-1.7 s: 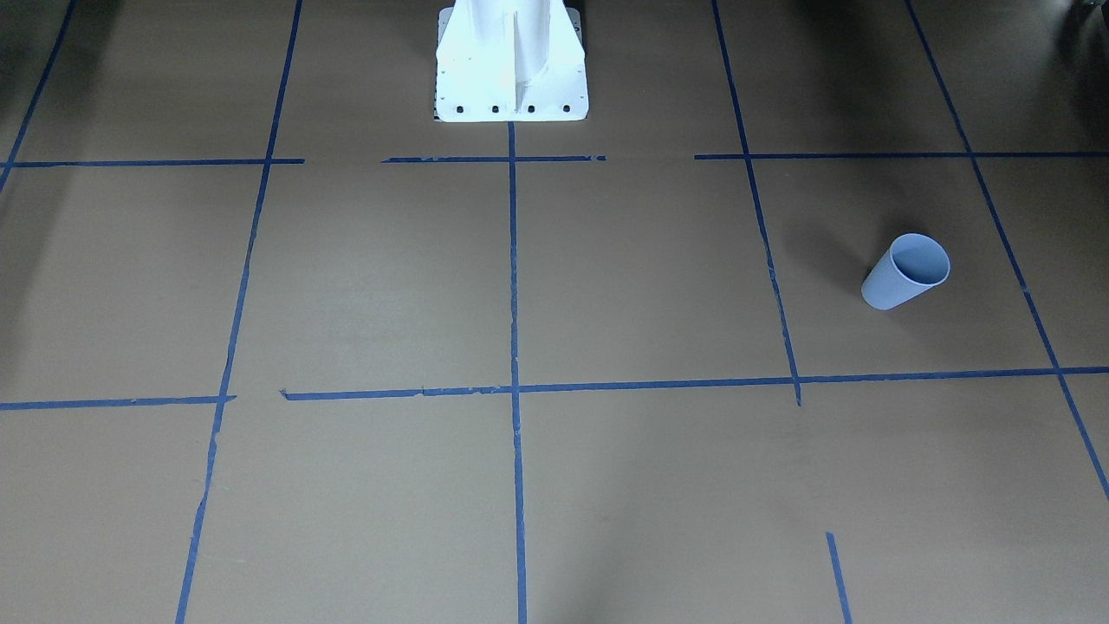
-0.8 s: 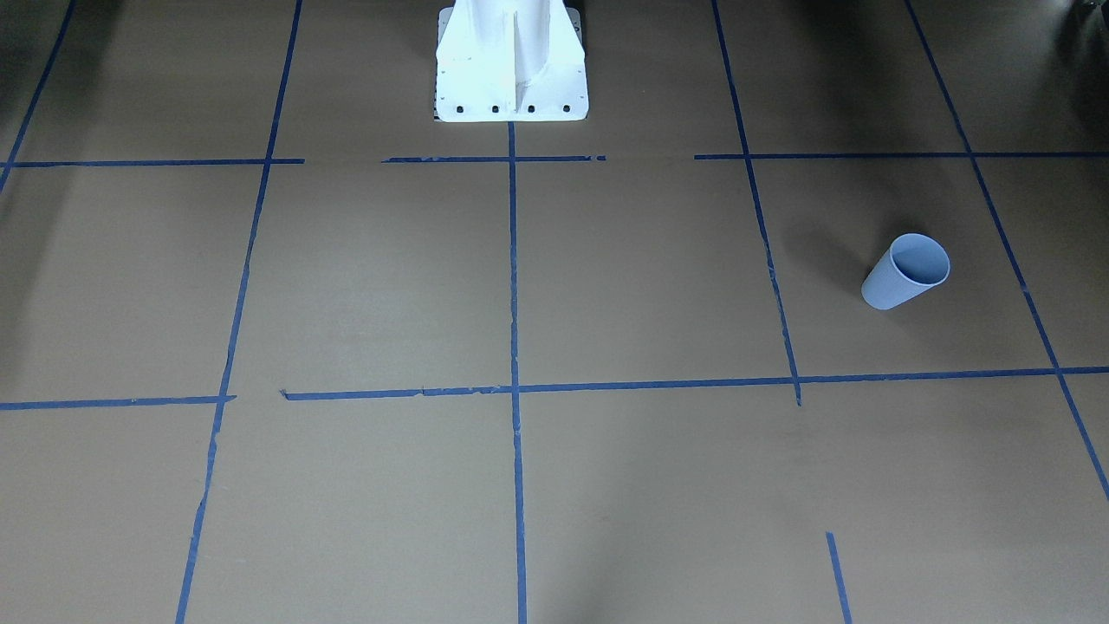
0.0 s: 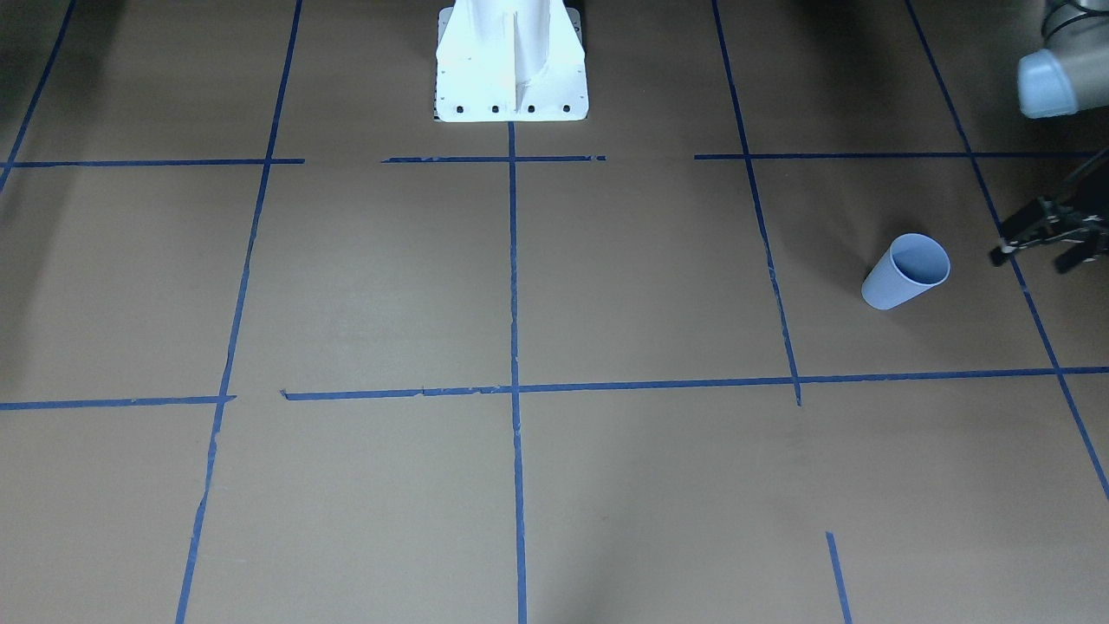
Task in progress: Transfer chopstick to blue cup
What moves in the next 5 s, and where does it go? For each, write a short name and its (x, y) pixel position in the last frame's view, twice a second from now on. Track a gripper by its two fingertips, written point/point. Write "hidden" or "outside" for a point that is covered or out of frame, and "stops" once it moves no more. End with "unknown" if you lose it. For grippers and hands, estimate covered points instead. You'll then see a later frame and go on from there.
blue cup: (905, 272) (905, 272) (905, 272) (879, 273) (813, 270) (618, 236) (551, 234) (531, 244) (517, 251) stops
robot's left gripper: (1055, 268)/(996, 261) (980, 273)/(924, 267) (964, 273)/(916, 269) (926, 272)/(922, 272) (844, 271)/(840, 271) (630, 234)/(627, 234) (559, 236)/(556, 236) (547, 242)/(544, 242) (556, 244)/(529, 244) (603, 246)/(539, 246) (747, 266)/(682, 262)

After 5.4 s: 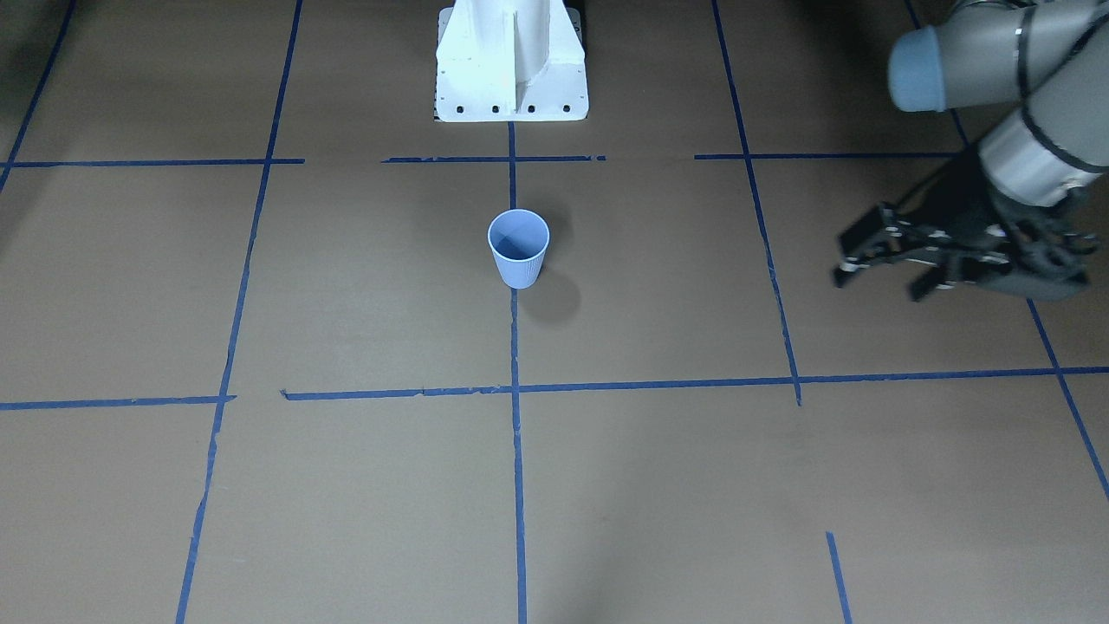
pink chopstick: hidden hidden hidden hidden hidden hidden hidden hidden hidden (204, 196) (345, 200)
robot's left gripper: (903, 294)/(834, 281) (1058, 303)/(978, 286) (1090, 296)/(1008, 279) (1090, 294)/(1008, 277) (1089, 292)/(1007, 275) (1087, 290)/(1006, 274) (1085, 290)/(1004, 273) (1095, 289)/(1015, 271) (1107, 279)/(1033, 263) outside/(1041, 258) outside/(1043, 257)
robot's right gripper: outside outside outside outside outside outside outside outside outside (106, 214)/(94, 215) (383, 218)/(374, 220)

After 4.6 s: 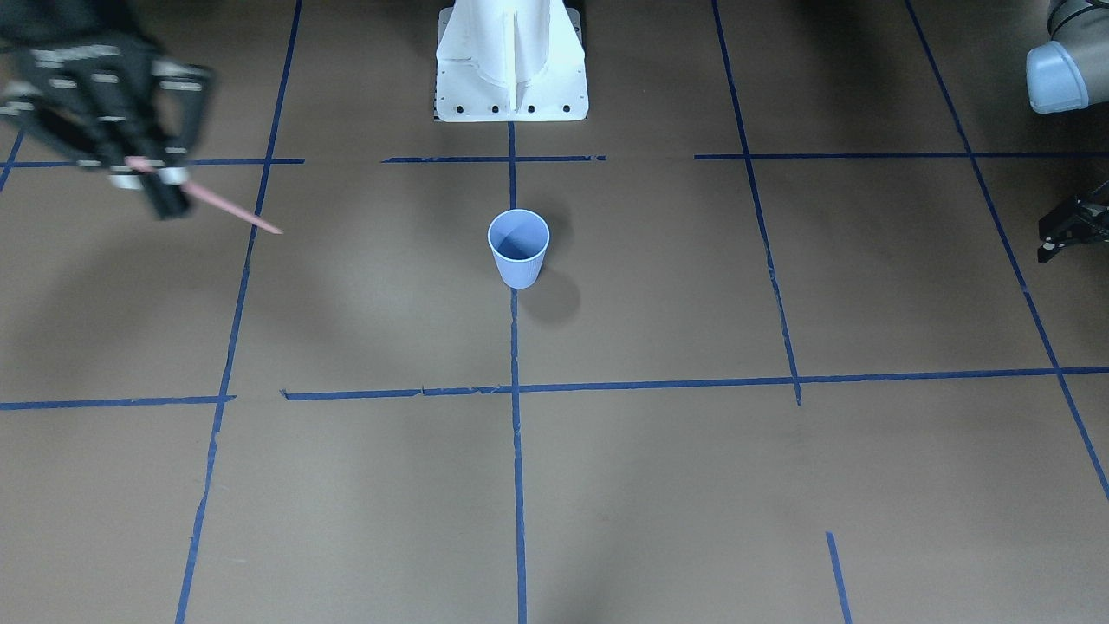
pink chopstick: (204, 196) (371, 201) (487, 203) (504, 199) (521, 194) (530, 205) (532, 227) (535, 248) stops
robot's left gripper: outside/(1042, 258) outside/(1043, 256) outside/(1044, 251) outside/(1045, 250) outside/(1044, 250) outside/(1044, 250) outside/(1044, 250) outside/(1068, 236) outside/(1093, 219) outside/(1099, 215) outside/(1101, 208)
robot's right gripper: (168, 215)/(156, 216) (409, 217)/(399, 219) (507, 215)/(498, 216) (538, 203)/(530, 205) (543, 203)/(536, 204) (558, 200)/(522, 206) (566, 186)/(490, 198) (408, 198)/(319, 209) (73, 239)/outside outside outside

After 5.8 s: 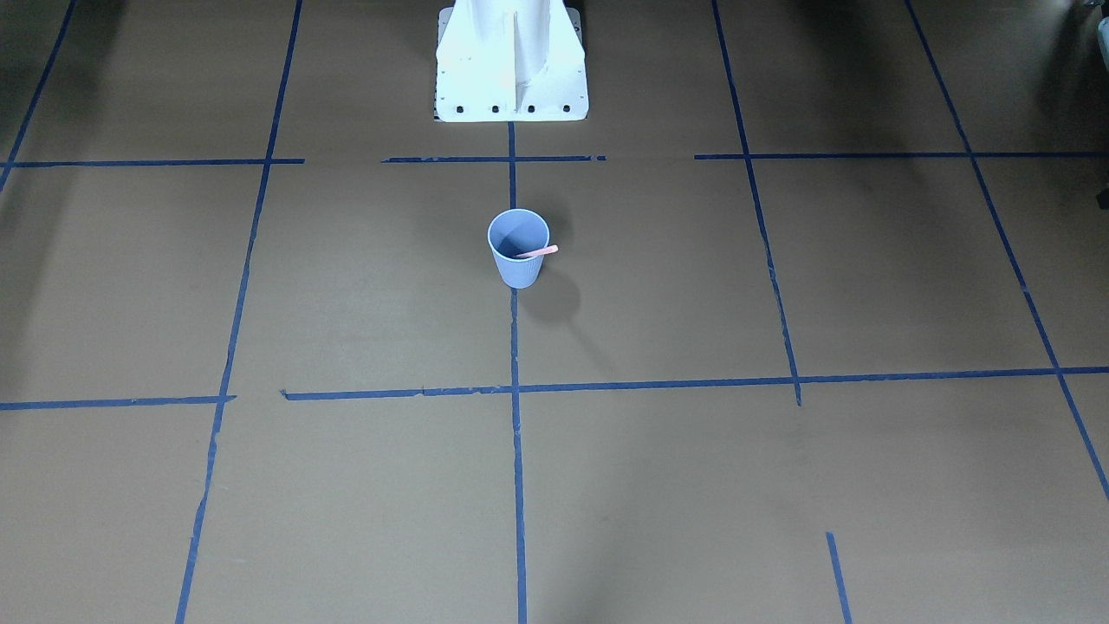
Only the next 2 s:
robot's left gripper: outside/(1100, 204) outside outside outside outside

